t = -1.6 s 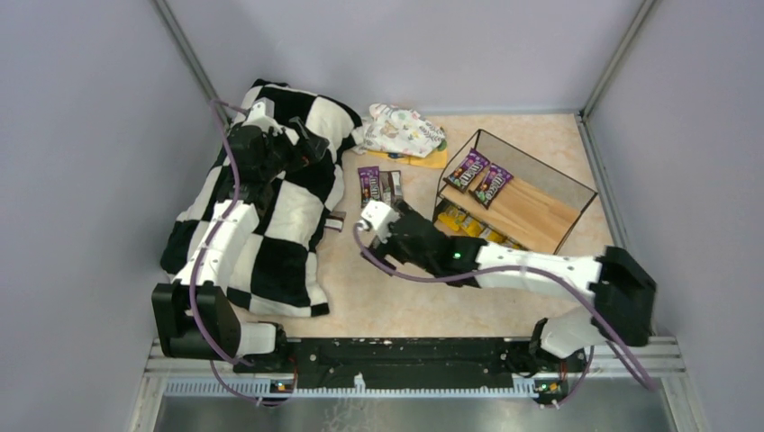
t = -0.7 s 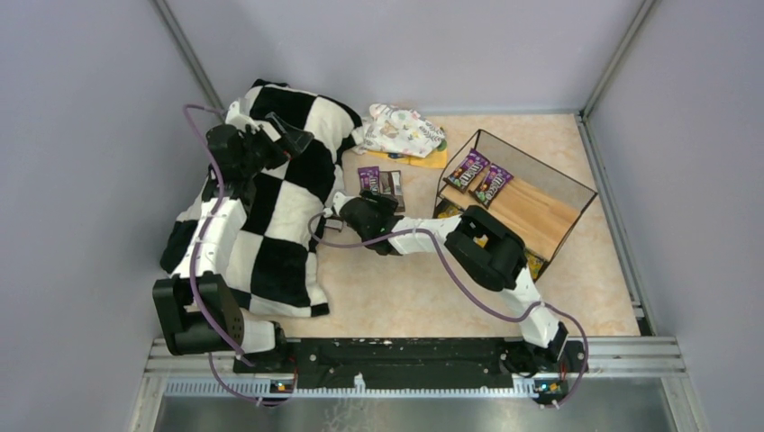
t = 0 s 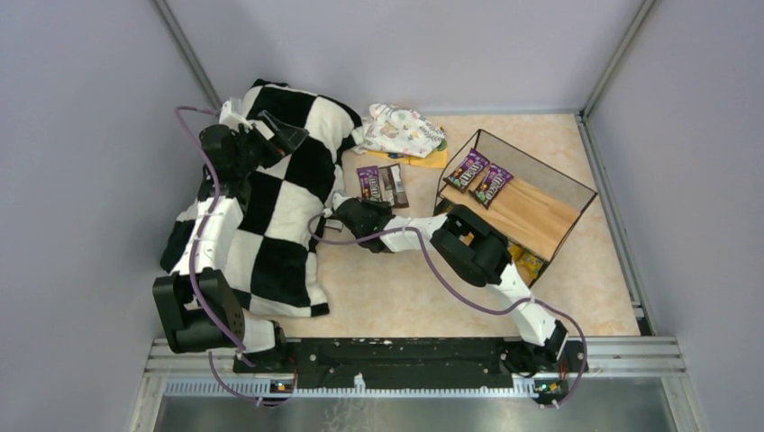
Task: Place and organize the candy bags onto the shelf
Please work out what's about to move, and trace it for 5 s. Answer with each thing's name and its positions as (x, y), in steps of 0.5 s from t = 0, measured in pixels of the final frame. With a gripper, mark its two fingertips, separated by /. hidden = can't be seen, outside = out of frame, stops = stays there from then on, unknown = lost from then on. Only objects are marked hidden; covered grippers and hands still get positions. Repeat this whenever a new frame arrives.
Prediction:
purple and brown M&M's bag: (370, 189) (372, 234) (374, 263) stops
purple and brown M&M's bag: (394, 186) (386, 199) (403, 208) (516, 187) hidden hidden hidden hidden hidden hidden hidden
robot's left gripper: (287, 145)/(306, 131) (286, 144)/(304, 130) (286, 144)/(304, 130) (290, 145)/(309, 131) (297, 147)/(317, 135) (297, 148)/(319, 136) stops
robot's right gripper: (388, 203)/(388, 203) (386, 196)/(386, 196) (416, 191)/(416, 191) (537, 173)/(537, 173) (555, 173)/(556, 173) (557, 184)/(557, 184) (546, 196)/(547, 196) (557, 200)/(557, 200) (550, 206)/(551, 206) (546, 221)/(547, 221) (529, 222)/(556, 208)

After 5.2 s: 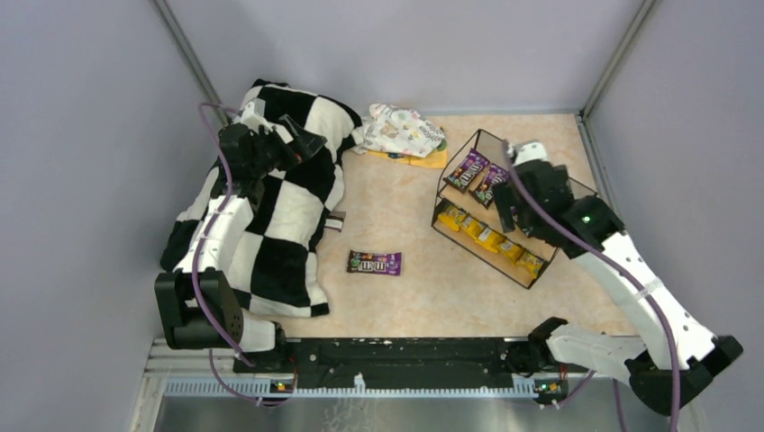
purple and brown M&M's bag: hidden (524, 215) (523, 215) (525, 208) (523, 200) (516, 196) stops
robot's right gripper: (513, 214)/(553, 203) (498, 201)/(531, 199) (508, 209)/(533, 207) (523, 205)/(537, 208) (522, 190)/(530, 198) (516, 183)/(529, 198) (505, 189)/(519, 202) (501, 183)/(532, 193) (411, 218)/(433, 188) (372, 286)/(386, 253) (368, 283)/(377, 256)

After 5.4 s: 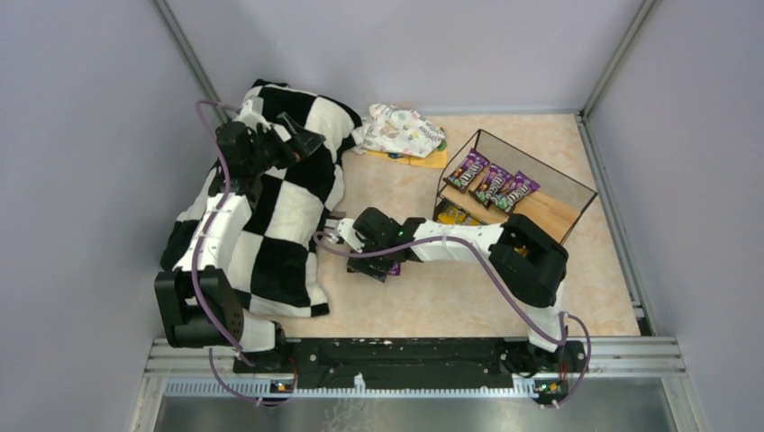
purple and brown M&M's bag: (374, 263) (375, 265) (378, 268) (378, 268) (378, 269) (376, 270) (376, 267) (381, 254) (399, 223) hidden hidden
robot's right gripper: (373, 273)/(381, 251) (374, 271)/(379, 257) (377, 265)/(382, 256) (366, 268)/(382, 243) (374, 285)/(386, 262) (378, 275)/(383, 265) (380, 271)/(384, 265) (379, 258)/(382, 254) (448, 202)/(453, 199) (536, 193)/(541, 194) (537, 206)/(541, 209)

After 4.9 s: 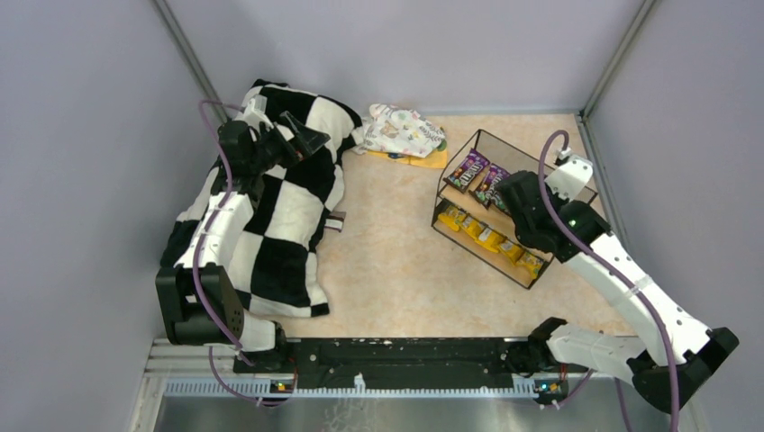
robot's left gripper: (309, 147)/(328, 136) (309, 147)/(328, 136) (309, 147)/(328, 136) (309, 147)/(328, 136) (309, 147)/(328, 136) (309, 147)/(328, 136) (304, 150)/(325, 138) (295, 146)/(313, 133) stops
robot's right gripper: (537, 205)/(541, 207) (540, 211)/(544, 214) (535, 211)/(537, 214) (533, 208)/(536, 211) (528, 199)/(546, 217) (465, 169)/(501, 165) (351, 258)/(373, 234) (339, 214)/(357, 215) (335, 215)/(346, 219) (336, 220)/(336, 220) (352, 220)/(352, 220)

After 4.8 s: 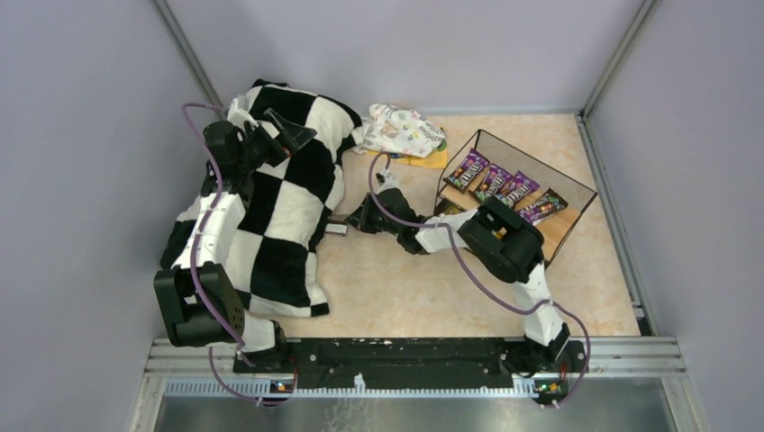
purple and brown M&M's bag: (327, 223) (335, 250) (332, 261) (320, 265) (315, 265) (340, 268) (382, 255) (398, 241) (460, 210) (543, 186) hidden
robot's left gripper: (297, 144)/(314, 131) (298, 145)/(315, 132) (298, 145)/(315, 132) (299, 146)/(315, 133) (299, 146)/(316, 133) (299, 146)/(316, 132) (300, 146)/(316, 132) (305, 146)/(322, 133) (309, 147)/(325, 134) (320, 151)/(337, 140) (325, 152)/(344, 143)
robot's right gripper: (346, 220)/(346, 220) (352, 237)/(353, 237) (343, 254)/(354, 254) (328, 255)/(335, 258) (323, 254)/(324, 255) (367, 258)/(367, 258) (386, 244)/(387, 243) (398, 232)/(398, 232) (455, 199)/(455, 199) (562, 176)/(562, 175) (582, 173)/(583, 173)

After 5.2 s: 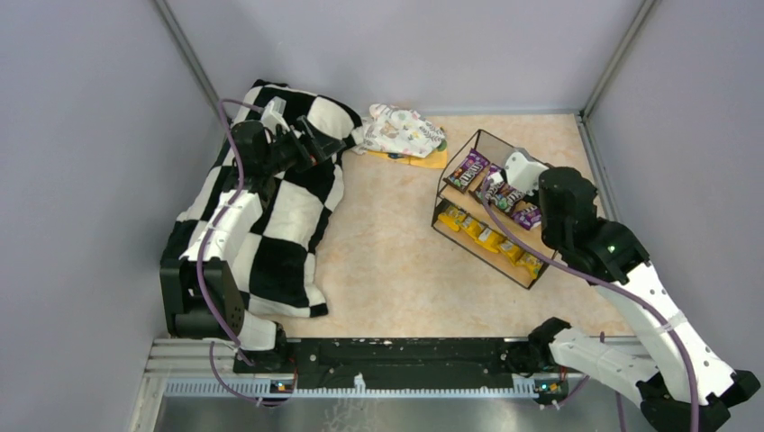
robot's right gripper: (576, 175)/(576, 175) (573, 177)/(574, 176) (568, 185)/(569, 185) (556, 204)/(556, 204) (542, 231)/(542, 230) (541, 233)/(543, 231) (532, 225)/(565, 200) (535, 167)/(585, 171) (539, 186)/(582, 204) (630, 206)/(653, 245) (600, 208)/(619, 238)

